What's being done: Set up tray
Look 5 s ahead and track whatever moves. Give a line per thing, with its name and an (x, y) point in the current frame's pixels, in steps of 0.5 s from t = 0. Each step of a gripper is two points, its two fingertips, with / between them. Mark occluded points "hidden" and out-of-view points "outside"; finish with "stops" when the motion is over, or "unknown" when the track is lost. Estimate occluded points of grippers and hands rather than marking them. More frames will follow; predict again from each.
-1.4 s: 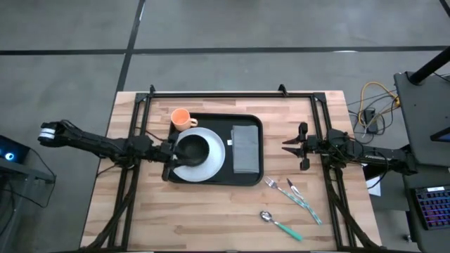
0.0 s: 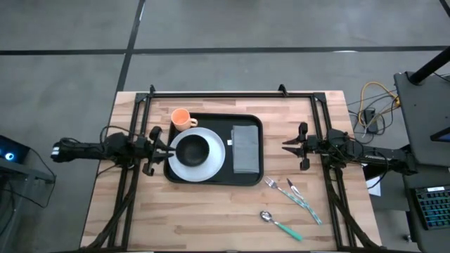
robot's right gripper: (282, 147)/(282, 144) (282, 147)/(282, 144) (282, 147)/(282, 144) (282, 147)/(282, 144) (282, 147)/(282, 144) (282, 147)/(282, 144) (287, 141)/(287, 138) (303, 130)/(302, 127) (325, 128)/(324, 125) (311, 139)/(308, 135) (294, 141)/(292, 138)

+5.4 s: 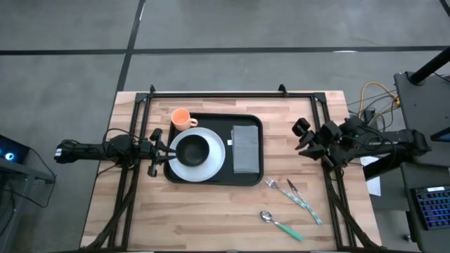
robot's right gripper: (298, 152)/(296, 149) (290, 162)/(287, 159) (267, 164)/(266, 161) (274, 168)/(275, 165) (278, 179)/(279, 176) (280, 188)/(280, 185) (279, 197)/(283, 188) (279, 198)/(283, 189) (283, 193)/(287, 184) (282, 195)/(286, 187) (282, 196)/(286, 189)

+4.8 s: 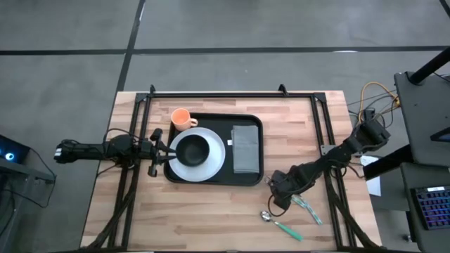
fork with patterned teal handle: (285, 192) (285, 193) (286, 195) (286, 196) (275, 197) (265, 189) (257, 166) (244, 155) (245, 153) stops
robot's right gripper: (282, 196)/(286, 188) (283, 195)/(285, 191) (285, 195)/(285, 195) (285, 197)/(285, 197) (277, 202)/(277, 201) (262, 187)/(262, 187) (256, 161)/(256, 161) (241, 151)/(241, 151) (242, 147)/(242, 147) (245, 148)/(245, 148) (245, 150)/(245, 150)

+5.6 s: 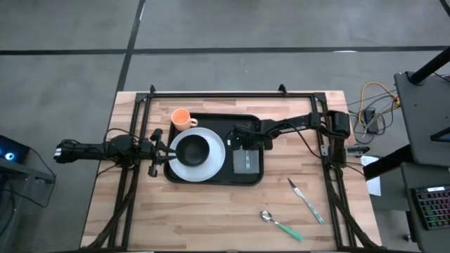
robot's right gripper: (246, 147)/(246, 147) (244, 150)/(247, 150) (242, 148)/(248, 148) (240, 143)/(245, 142) (238, 161)/(242, 158) (243, 184)/(247, 181) (250, 202)/(254, 198) (263, 223)/(266, 218) (279, 229)/(282, 224) stops

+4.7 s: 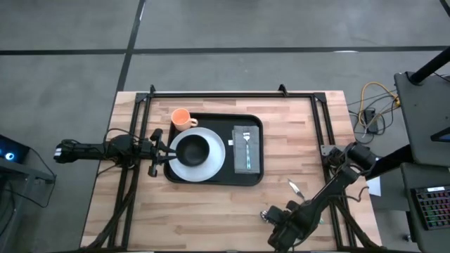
spoon with green handle: (281, 226) (280, 228) (281, 228) (277, 225) (264, 217) (251, 201) (244, 179) (237, 158) (237, 150) stops
robot's right gripper: (278, 231)/(281, 225) (278, 232)/(280, 227) (281, 228)/(281, 227) (279, 226)/(280, 225) (262, 218)/(262, 217) (248, 201)/(249, 200) (239, 169)/(240, 168) (234, 156)/(234, 155) (237, 149)/(238, 149) (238, 147)/(240, 147) (238, 146)/(241, 146)

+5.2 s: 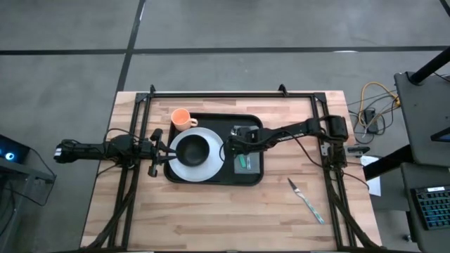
robot's right gripper: (237, 148)/(240, 148) (237, 151)/(239, 151) (234, 151)/(236, 150) (233, 149)/(234, 149) (233, 149)/(234, 148) (237, 151)/(239, 151) (237, 150)/(239, 150) (235, 151)/(239, 150) (235, 148)/(240, 148) (233, 144)/(239, 142) (225, 146)/(229, 143)

